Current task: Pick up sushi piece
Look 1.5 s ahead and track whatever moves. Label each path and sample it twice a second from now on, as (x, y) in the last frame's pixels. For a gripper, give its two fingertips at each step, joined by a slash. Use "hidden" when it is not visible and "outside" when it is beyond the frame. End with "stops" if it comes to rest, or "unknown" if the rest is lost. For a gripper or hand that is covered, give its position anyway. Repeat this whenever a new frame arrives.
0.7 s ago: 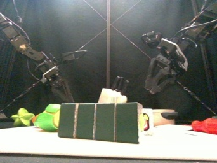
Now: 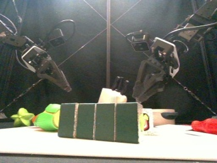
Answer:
right gripper: (135, 97)/(139, 102) (132, 104)/(139, 109) (132, 100)/(138, 104) (132, 96)/(137, 98)

